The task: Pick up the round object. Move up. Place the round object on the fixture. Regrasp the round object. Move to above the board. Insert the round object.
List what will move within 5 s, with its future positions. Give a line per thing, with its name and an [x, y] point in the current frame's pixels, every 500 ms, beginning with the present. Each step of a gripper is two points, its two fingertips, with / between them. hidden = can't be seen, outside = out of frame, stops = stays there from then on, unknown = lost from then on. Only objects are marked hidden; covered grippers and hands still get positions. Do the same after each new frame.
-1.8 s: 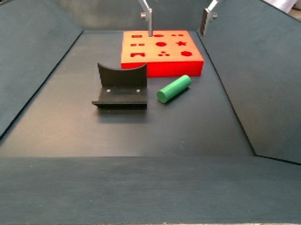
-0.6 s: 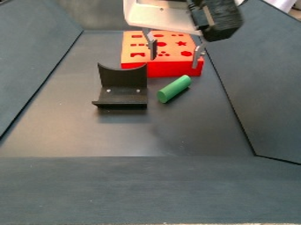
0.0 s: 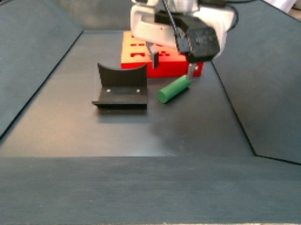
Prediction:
green cylinder peg: [174, 89] [174, 89] [174, 89] [175, 90] [177, 89] [179, 84] [179, 78] [180, 70] [181, 55] [183, 34] [174, 23]
gripper: [157, 68]/[186, 77] [161, 77]/[189, 87] [165, 82]/[193, 93] [170, 86]/[187, 92] [172, 86]/[185, 91] [173, 82]/[186, 86] [173, 78]/[186, 82] [174, 65]/[188, 69] [175, 53]/[190, 57] [178, 32]/[194, 35] [167, 20]/[185, 22]

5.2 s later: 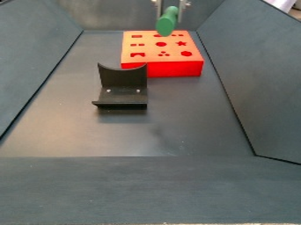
green cylinder peg: [167, 21] [149, 20] [136, 20] [119, 25] [121, 22] [122, 42] [123, 64] [122, 76] [122, 80] stops
gripper: [159, 18]/[177, 21] [141, 17]/[159, 19] [129, 17]/[147, 20] [111, 22]/[129, 24] [111, 20]/[129, 21] [113, 31]/[130, 31] [114, 64]/[130, 63] [113, 74]/[128, 74] [103, 71]/[137, 71] [98, 47]/[135, 47] [96, 10]/[136, 9]

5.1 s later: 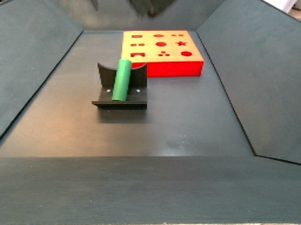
gripper: [98, 7]/[137, 5] [99, 8]/[138, 5] [99, 10]/[138, 6] [99, 10]/[139, 6] [99, 8]/[141, 6] [99, 6]/[141, 4] [99, 11]/[142, 8] [105, 42]/[144, 39] [107, 63]/[143, 60] [107, 77]/[141, 74] [116, 76]/[131, 75]

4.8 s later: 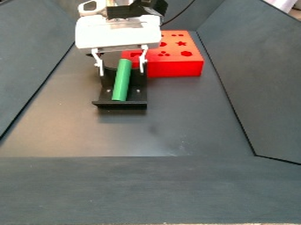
green cylinder peg: [122, 80] [117, 74] [113, 50] [108, 25] [104, 1] hidden hidden hidden hidden hidden [170, 0]
gripper: [107, 77]/[141, 74] [109, 69]/[126, 68] [97, 47]/[117, 46] [83, 11]/[107, 10] outside outside outside outside outside outside outside

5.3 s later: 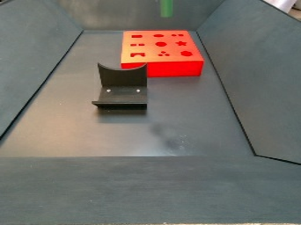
green cylinder peg: [166, 0] [160, 4] [157, 9] [155, 15] [158, 19] [160, 23] [162, 26] stops
gripper: outside outside [148, 5]/[161, 5] [148, 10]/[161, 10] [151, 14]/[163, 13] [153, 18]/[165, 18] [156, 22]/[168, 22] stops

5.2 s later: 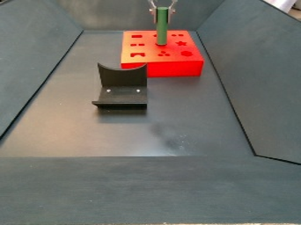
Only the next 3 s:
green cylinder peg: [162, 26] [162, 27] [159, 30] [166, 38] [169, 43] stops
red board with shaped holes: [162, 53] [162, 53] [160, 53] [167, 53] [170, 54] stops
gripper: [156, 22]/[168, 22] [156, 23]/[168, 23] [153, 25]/[165, 25] [160, 36]/[172, 36] [163, 39]/[175, 40] stops

